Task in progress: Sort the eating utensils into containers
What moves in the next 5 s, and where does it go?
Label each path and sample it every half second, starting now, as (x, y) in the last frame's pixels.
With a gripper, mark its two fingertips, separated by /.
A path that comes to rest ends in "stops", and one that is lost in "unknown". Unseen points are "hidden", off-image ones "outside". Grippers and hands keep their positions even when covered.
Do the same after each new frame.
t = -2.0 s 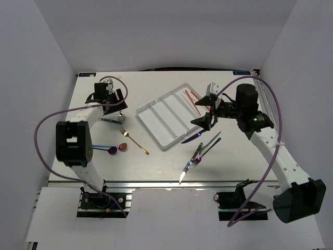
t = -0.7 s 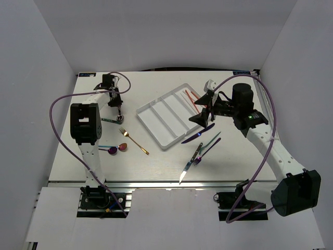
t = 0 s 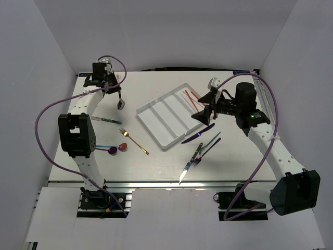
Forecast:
silver spoon with pink handle: (120, 94) (166, 98) (176, 109) (181, 108) (184, 111) (184, 111) (184, 111) (184, 111) (184, 111) hidden (184, 111)
robot's left gripper: (119, 89)/(120, 89) (166, 92)/(167, 92) (174, 106)/(175, 105) (178, 106)/(179, 105) (178, 106)/(184, 101) (157, 96)/(169, 92) (122, 116)/(137, 117) (103, 116)/(121, 115) (107, 121)/(122, 117) (109, 135)/(118, 128) (87, 128)/(98, 121)
robot's right gripper: (191, 115)/(198, 101) (195, 112)/(202, 99) (196, 111)/(204, 98) (196, 111)/(204, 99) (195, 112)/(203, 99) (194, 117)/(200, 102) (174, 144)/(174, 128) (160, 152)/(158, 136) (154, 150)/(151, 135) (156, 150)/(153, 134) (129, 148)/(130, 134)

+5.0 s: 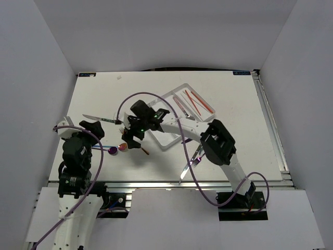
copper spoon with blue handle: (110, 146) (110, 147) (110, 147) (111, 147) (121, 151) (130, 154) (132, 153) (132, 153) (141, 142) (169, 109) (181, 109)
robot's right gripper: (128, 148)/(130, 134) (117, 157)/(119, 143) (118, 154)/(120, 140) (119, 153)/(120, 144) (134, 157)/(135, 150) (138, 161)/(139, 151) (134, 155)/(134, 151) (134, 153)/(134, 153) (136, 145)/(136, 145) (171, 109)/(171, 109) (184, 110)/(184, 110)

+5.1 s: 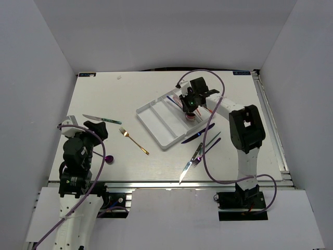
purple spoon: (99, 155) (99, 155) (99, 155) (99, 154) (100, 152) (104, 146) (130, 131) (156, 119) (180, 110) (180, 111) (177, 110)
robot's left gripper: (91, 128)/(103, 122) (103, 132)/(114, 125) (105, 156)/(114, 145) (96, 158)/(104, 147) (99, 152)/(100, 150) (103, 147)/(103, 147) (119, 130)/(119, 130) (170, 114)/(170, 114) (181, 108)/(181, 108) (182, 112)/(185, 109) (176, 108)/(184, 103)
robot's right gripper: (183, 110)/(184, 110) (177, 105)/(186, 95) (179, 112)/(185, 99) (179, 114)/(184, 101) (180, 113)/(186, 100) (182, 112)/(187, 99) (186, 109)/(193, 97) (197, 104)/(204, 93) (197, 104)/(204, 93) (197, 105)/(204, 94) (197, 112)/(202, 98)

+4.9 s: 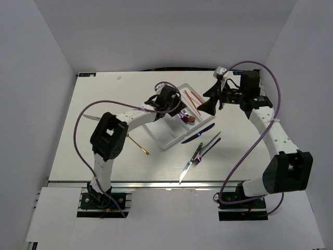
green fork: (209, 143) (209, 143) (209, 143) (209, 143) (209, 144) (210, 143) (198, 133) (180, 118) (170, 110) (171, 115) (173, 117)
robot's left gripper: (180, 110)/(186, 106) (142, 109)/(154, 109) (130, 118)/(144, 123) (129, 118)/(143, 123) (129, 118)/(143, 123) (128, 118)/(142, 123) (128, 118)/(142, 123) (126, 118)/(141, 122) (122, 118)/(138, 121) (123, 120)/(139, 121) (130, 136)/(143, 130)
robot's right gripper: (197, 107)/(203, 95) (206, 147)/(201, 131) (206, 143)/(203, 135) (206, 145)/(204, 137) (207, 148)/(205, 142) (206, 146)/(206, 144) (207, 144)/(207, 143) (179, 124)/(179, 124) (165, 106)/(165, 106) (166, 112)/(169, 111) (172, 109)/(183, 98)

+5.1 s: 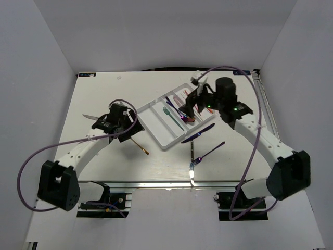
gold fork: (134, 141) (134, 141) (134, 141) (134, 142) (140, 138) (161, 122) (166, 118) stops
robot's left gripper: (131, 136)/(143, 129) (127, 141)/(139, 133) (128, 140)/(135, 135) (130, 140)/(130, 140) (136, 131)/(136, 131) (163, 112)/(163, 112) (164, 113)/(164, 113) (163, 113)/(167, 110) (147, 115)/(158, 115) (132, 119)/(146, 123) (130, 118)/(144, 123)
robot's right gripper: (178, 108)/(188, 96) (188, 115)/(194, 101) (188, 116)/(194, 101) (188, 115)/(194, 101) (190, 114)/(196, 100) (191, 113)/(198, 99) (191, 115)/(197, 101) (191, 123)/(194, 108) (206, 155)/(199, 140) (210, 160)/(204, 150) (207, 156)/(206, 153)

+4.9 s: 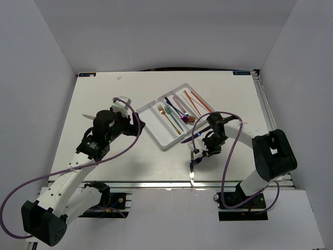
purple fork: (208, 154) (208, 155) (194, 141) (174, 118) (168, 115) (169, 118) stops
steel knife with green handle: (102, 119) (102, 119) (102, 119) (102, 119) (102, 119) (102, 119) (102, 119) (102, 119) (103, 119) (105, 118) (123, 120)
robot's left gripper: (131, 119)/(145, 123) (129, 118)/(143, 122) (127, 117)/(142, 121) (124, 116)/(139, 119) (122, 116)/(138, 119) (121, 117)/(136, 118) (115, 125)/(125, 117) (109, 124)/(117, 114) (103, 123)/(107, 118) (104, 123)/(105, 122) (123, 118)/(124, 116)
robot's right gripper: (208, 156)/(205, 152) (207, 155)/(207, 155) (202, 148)/(202, 148) (172, 118)/(172, 118) (167, 109)/(167, 109) (167, 114)/(173, 109) (175, 130)/(179, 113) (176, 135)/(179, 118) (176, 135)/(179, 118) (177, 135)/(180, 118) (178, 133)/(182, 117)

